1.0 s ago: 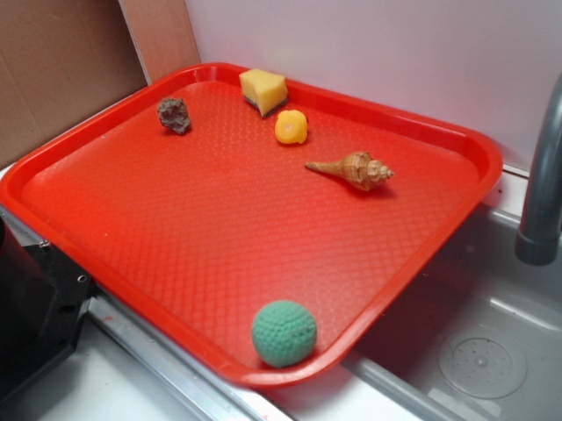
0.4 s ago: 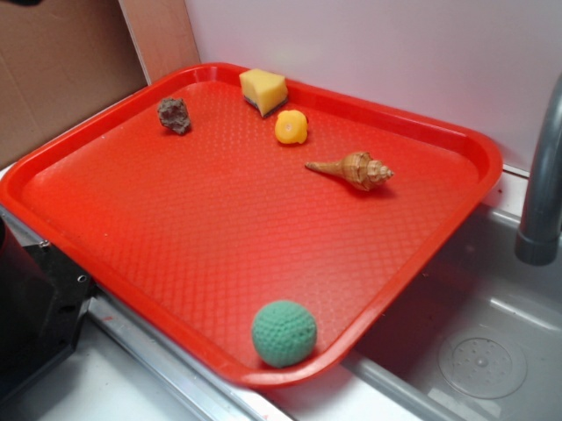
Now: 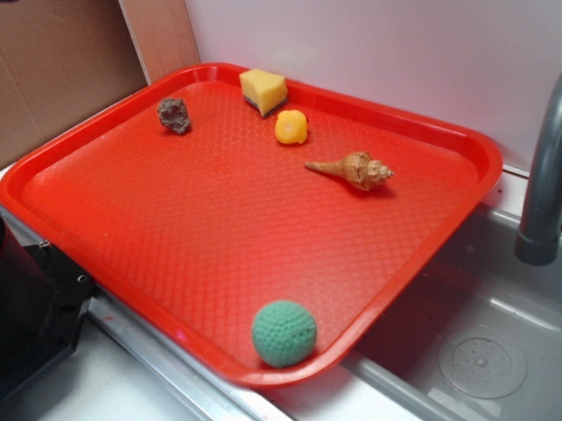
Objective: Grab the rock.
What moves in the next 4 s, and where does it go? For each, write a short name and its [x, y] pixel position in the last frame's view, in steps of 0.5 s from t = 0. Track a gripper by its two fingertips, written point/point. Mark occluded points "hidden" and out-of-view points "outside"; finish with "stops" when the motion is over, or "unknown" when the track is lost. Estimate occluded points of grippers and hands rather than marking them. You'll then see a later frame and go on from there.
rough brown rock: [174, 116] [174, 116] [174, 116] [174, 116] [174, 116] [174, 115] [160, 99] [147, 55] [146, 40]
robot's right gripper: [31, 14]/[89, 10] [71, 46]/[131, 34] [98, 81]/[154, 72] [139, 116]/[192, 110] [162, 130]/[212, 129] [176, 123]/[210, 122] [162, 108]/[198, 109] [168, 83]/[205, 82] [154, 63]/[195, 63]

